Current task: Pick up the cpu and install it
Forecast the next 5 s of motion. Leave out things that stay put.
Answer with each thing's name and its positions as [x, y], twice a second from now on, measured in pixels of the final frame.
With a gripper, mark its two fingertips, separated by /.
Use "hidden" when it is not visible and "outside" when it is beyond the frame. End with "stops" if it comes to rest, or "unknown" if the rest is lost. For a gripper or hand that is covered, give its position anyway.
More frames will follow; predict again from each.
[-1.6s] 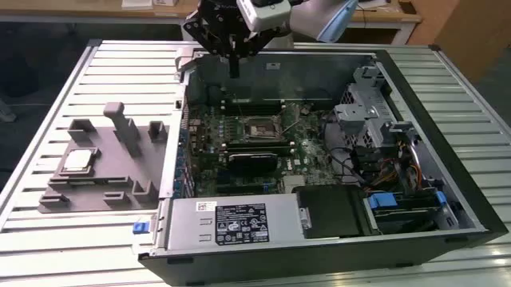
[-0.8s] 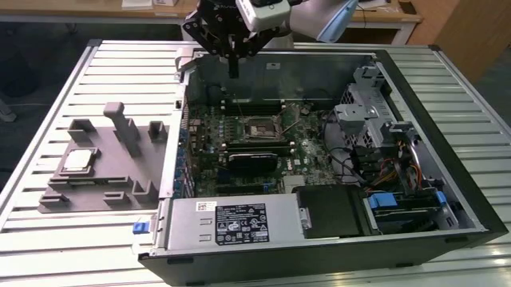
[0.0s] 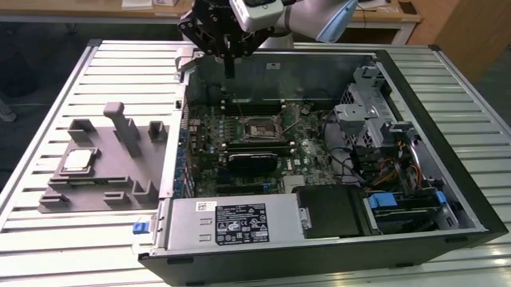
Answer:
gripper: [231, 79]/[231, 79] [228, 79]/[228, 79] [226, 79]/[226, 79] [223, 79]/[223, 79] [220, 79]/[220, 79] [217, 79]/[217, 79] [214, 79]/[214, 79] [211, 79]/[210, 79] [207, 79]/[207, 79] [204, 79]/[203, 79] [200, 79]/[200, 79]

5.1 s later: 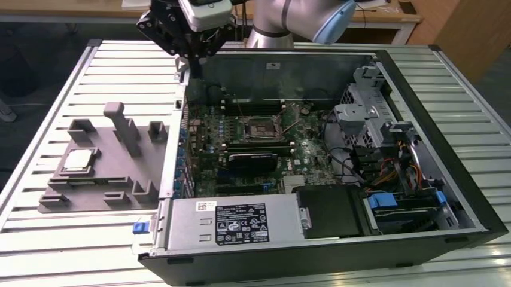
gripper: [200, 79]/[199, 79] [196, 79]/[196, 79] [193, 79]/[192, 79] [188, 79]/[188, 79] [184, 79]/[183, 79] [179, 79]/[178, 79] [174, 79]/[173, 79] [169, 79]/[169, 79] [164, 79]/[164, 79] [159, 79]/[159, 79] [154, 80]/[154, 80]

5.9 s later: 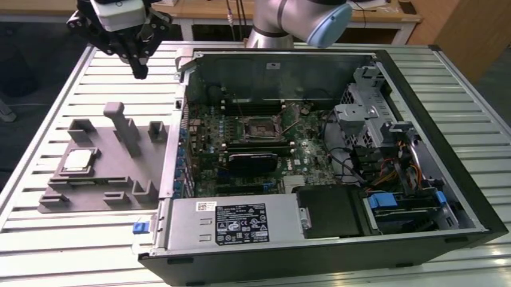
gripper: [145, 80]/[145, 80] [141, 80]/[140, 80] [137, 80]/[136, 80] [133, 80]/[132, 80] [129, 80]/[129, 80] [126, 80]/[125, 80] [121, 80]/[121, 80] [117, 80]/[117, 80] [113, 80]/[113, 80] [109, 80]/[109, 80] [105, 80]/[105, 80]

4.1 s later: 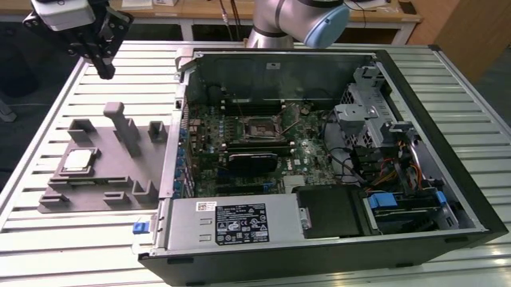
gripper: [112, 80]/[112, 80] [109, 80]/[108, 80] [104, 80]/[104, 80] [100, 80]/[100, 80] [96, 80]/[96, 80] [92, 80]/[92, 80] [88, 80]/[87, 80] [84, 80]/[84, 80] [83, 83]/[83, 83] [84, 88]/[83, 88] [83, 92]/[83, 92]

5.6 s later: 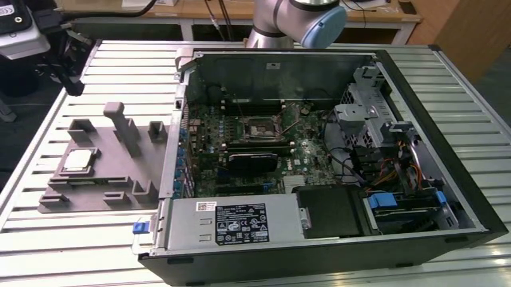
gripper: [82, 96]/[82, 96] [80, 99]/[79, 99] [78, 102]/[77, 102] [76, 105]/[76, 105] [75, 108]/[74, 108] [74, 111]/[74, 111] [74, 115]/[74, 115] [75, 119]/[75, 119] stops

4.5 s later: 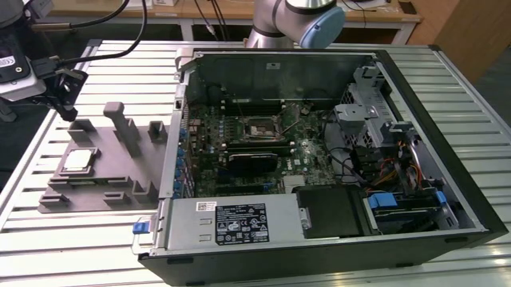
gripper: [76, 120]/[75, 120] [76, 121]/[76, 121] [76, 121]/[76, 121] [76, 122]/[76, 122] [77, 122]/[76, 122] [77, 123]/[76, 123] [77, 123]/[77, 123] [78, 124]/[77, 124] [79, 126]/[78, 126] [79, 130]/[79, 130] [80, 133]/[79, 133]

